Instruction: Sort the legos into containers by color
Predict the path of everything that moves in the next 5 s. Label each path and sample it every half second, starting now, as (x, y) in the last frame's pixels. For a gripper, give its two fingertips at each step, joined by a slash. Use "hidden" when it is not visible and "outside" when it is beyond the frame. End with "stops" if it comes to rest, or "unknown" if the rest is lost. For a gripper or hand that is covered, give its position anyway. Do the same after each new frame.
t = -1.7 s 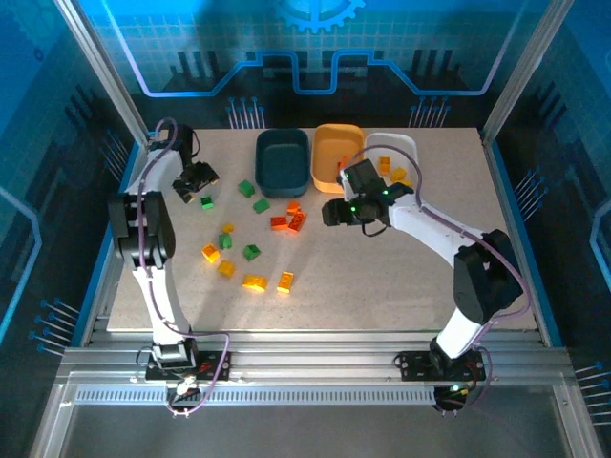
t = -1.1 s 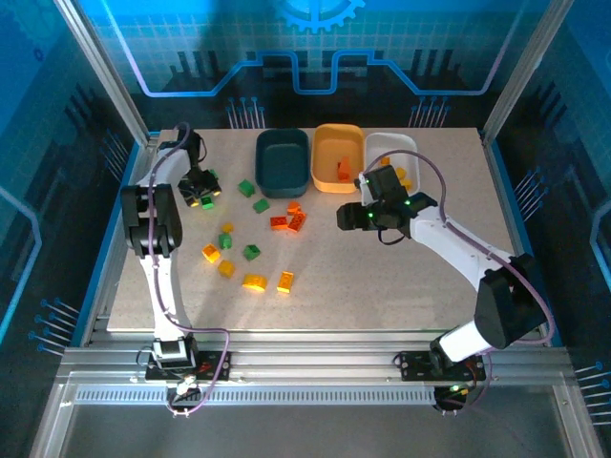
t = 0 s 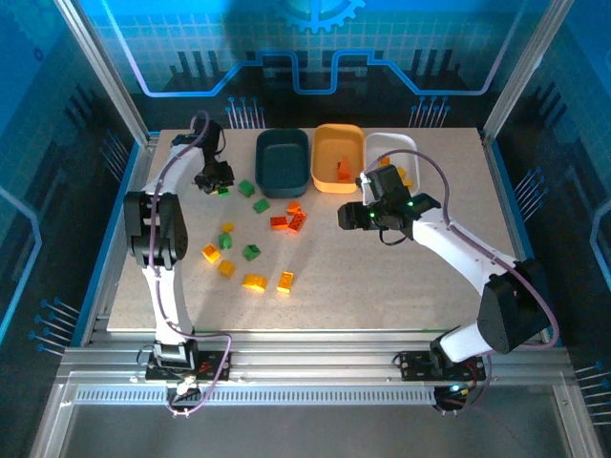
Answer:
green lego brick: (221, 191) (251, 186) (281, 182) (293, 180) stops
green lego brick: hidden hidden hidden (211, 176) (211, 176) (214, 176) (218, 176) (222, 176) (237, 176) (256, 176) (275, 176)
robot's left gripper: (218, 190)/(226, 187) (277, 158)/(285, 156) (279, 170)/(297, 166) (223, 155)/(246, 142) (205, 174)/(226, 163) (206, 184)/(223, 176) (205, 184)/(215, 179) (213, 184)/(220, 180) (277, 151)/(285, 148) (280, 173)/(297, 167) (238, 163)/(260, 145)
robot's right gripper: (343, 218)/(362, 217) (344, 221)/(363, 220) (348, 222)/(368, 221) (348, 223)/(368, 222) (345, 235)/(366, 234) (344, 237)/(364, 236) (342, 238)/(362, 237) (342, 238)/(362, 237) (343, 239)/(363, 237) (346, 235)/(367, 233) (347, 233)/(368, 230)

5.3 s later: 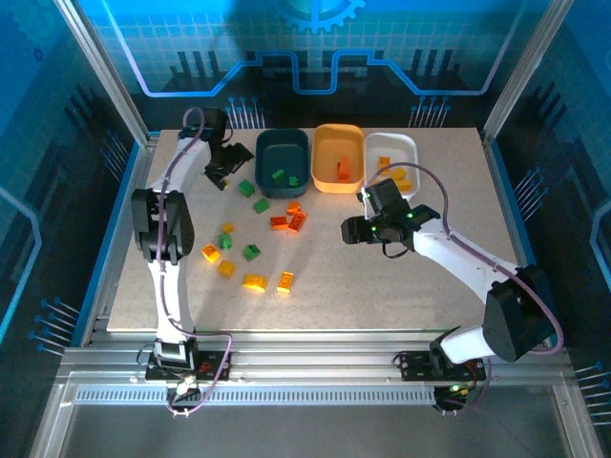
green lego brick: (246, 188) (246, 188) (246, 190) (247, 185) (262, 167) (285, 170) (291, 177) stops
robot's left gripper: (229, 183)/(247, 164) (235, 197)/(251, 178) (239, 199)/(250, 185) (234, 199)/(240, 193) (271, 155)/(279, 151) (276, 168)/(286, 163) (261, 179)/(280, 172) (222, 233)/(242, 228) (216, 241)/(234, 238) (218, 242)/(232, 240) (221, 242)/(230, 241)
robot's right gripper: (347, 233)/(368, 231) (348, 236)/(370, 233) (348, 235)/(369, 233) (349, 237)/(370, 235) (349, 237)/(370, 235) (350, 236)/(371, 235) (348, 237)/(369, 235) (330, 241)/(351, 236) stops

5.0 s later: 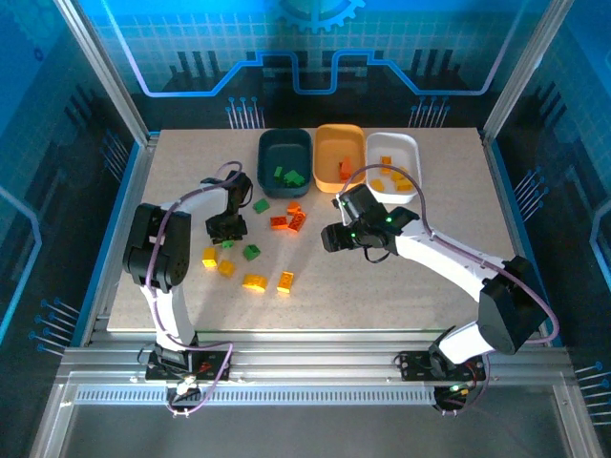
green lego brick: (227, 241) (240, 221) (278, 177) (288, 167) (295, 158) stops
robot's left gripper: (221, 242)/(230, 241) (233, 218)/(243, 216) (274, 172)/(283, 170) (275, 167)/(293, 162) (251, 203)/(272, 204) (258, 195)/(277, 199) (255, 204)/(274, 207) (254, 215)/(271, 216) (240, 245)/(261, 243) (245, 260)/(265, 260) (256, 253)/(275, 250)

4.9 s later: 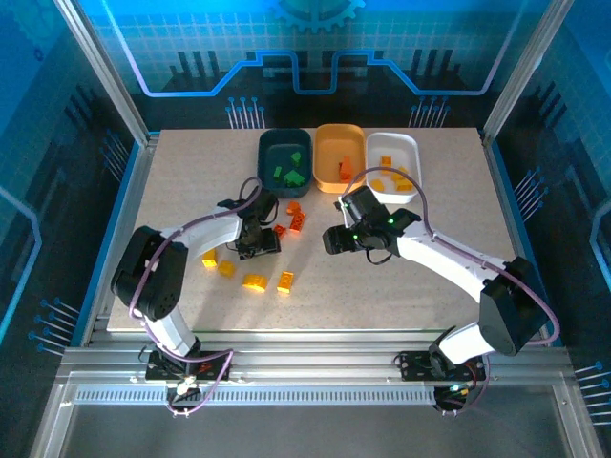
green lego brick: (251, 252) (253, 252) (253, 251) (254, 250) hidden hidden (272, 184) (272, 184) (272, 184) hidden hidden
robot's left gripper: (254, 254)/(273, 251) (249, 250)/(272, 247) (245, 247)/(265, 247) (251, 252)/(265, 252) (252, 243)/(262, 243) (278, 162)/(287, 161) (274, 170)/(296, 167) (247, 198)/(271, 197) (253, 209)/(276, 209) (260, 213)/(281, 213) (262, 231)/(284, 229)

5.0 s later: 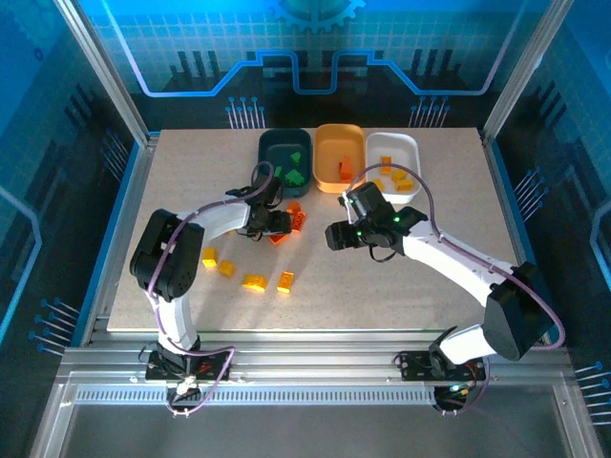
green lego brick: hidden hidden (272, 227) hidden (270, 228) (270, 223) (276, 196) (284, 170) (283, 176) (283, 183) (283, 185)
orange lego brick: (279, 236) (284, 246) (285, 246) (285, 246) (285, 246) (285, 246) (285, 246) (286, 246) (286, 247) (286, 248) hidden
robot's left gripper: (262, 231)/(284, 229) (275, 247)/(297, 244) (266, 217)/(288, 218) (256, 230)/(277, 234) (256, 225)/(275, 228) (264, 227)/(273, 228) (273, 169)/(283, 169) (277, 169)/(288, 168) (271, 166)/(293, 162) (211, 245)/(237, 225) (208, 262)/(232, 240)
robot's right gripper: (331, 237)/(353, 233) (330, 239)/(351, 234) (327, 238)/(349, 233) (328, 238)/(350, 233) (328, 238)/(350, 233) (328, 238)/(350, 233) (335, 232)/(357, 228) (342, 232)/(364, 228) (334, 224)/(357, 220) (278, 246)/(304, 238) (271, 256)/(298, 248)

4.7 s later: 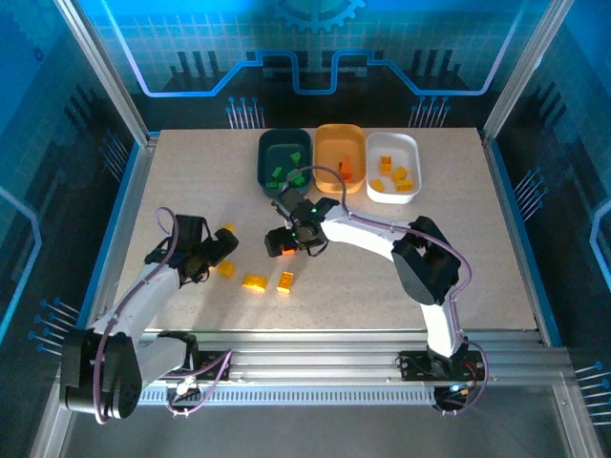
orange lego brick: (286, 248) hidden hidden hidden (329, 176) (329, 176) (329, 176) (329, 176) hidden hidden hidden
robot's left gripper: (207, 265)/(231, 243) (208, 262)/(232, 240) (207, 261)/(230, 239) (227, 261)/(252, 242) (234, 256)/(260, 238) (230, 256)/(256, 238) (227, 256)/(253, 238) (227, 258)/(253, 240) (261, 267)/(286, 253) (268, 260)/(293, 246) (256, 242)/(284, 231)
robot's right gripper: (275, 249)/(303, 241) (274, 256)/(296, 249) (283, 239)/(297, 234) (322, 161)/(337, 160) (322, 168)/(344, 165) (293, 198)/(321, 192) (288, 222)/(310, 220) (304, 225)/(314, 224) (331, 172)/(342, 172) (333, 167)/(349, 166) (331, 172)/(354, 170)

